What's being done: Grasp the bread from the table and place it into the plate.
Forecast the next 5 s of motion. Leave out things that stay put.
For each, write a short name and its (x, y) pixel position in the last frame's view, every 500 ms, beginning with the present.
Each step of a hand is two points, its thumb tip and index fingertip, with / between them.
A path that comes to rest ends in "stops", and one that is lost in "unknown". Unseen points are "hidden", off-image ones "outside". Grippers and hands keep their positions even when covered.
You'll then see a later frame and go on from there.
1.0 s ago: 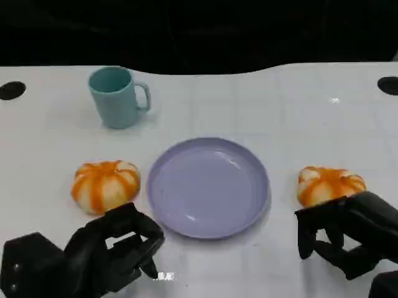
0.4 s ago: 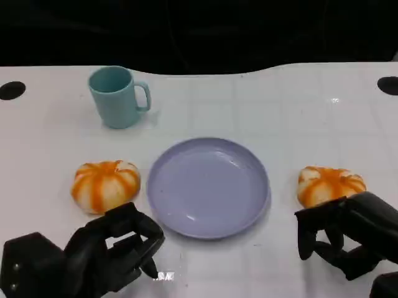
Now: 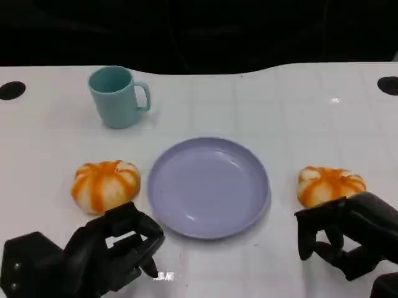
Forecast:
orange-striped bread roll: (332, 194) (332, 194) (332, 194) (332, 194) (332, 194) (332, 193) (331, 192) (330, 191) (324, 175) (285, 154) (247, 160)
left black robot hand: (162, 239)/(160, 235) (162, 238)/(160, 233) (162, 237)/(160, 232) (164, 236)/(162, 232) (166, 236)/(164, 232) (166, 236)/(164, 232) (167, 236)/(165, 232) (167, 235)/(165, 231) (169, 240)/(167, 235) stops
right black robot hand: (314, 245)/(304, 258) (317, 229)/(297, 219) (325, 217)/(298, 178) (344, 222)/(311, 152) (348, 237)/(303, 168) (347, 230)/(300, 179) (339, 220)/(301, 179) (331, 209)/(302, 180) (317, 197)/(297, 161) (280, 183)/(261, 147) (245, 189)/(223, 156)

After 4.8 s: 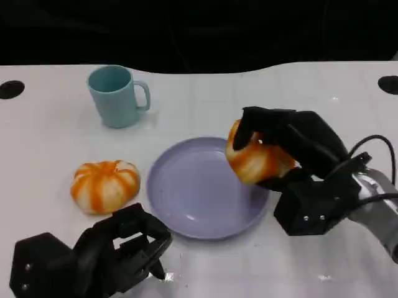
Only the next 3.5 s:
orange-striped bread roll: (260, 153) (233, 168) (221, 174) (206, 205) stops
right black robot hand: (256, 183)/(236, 148) (233, 195)/(207, 164) (228, 201)/(192, 160) (220, 197)/(185, 153) (238, 201)/(206, 154) (274, 214)/(243, 182) (320, 241)/(305, 256) (326, 252)/(317, 269)

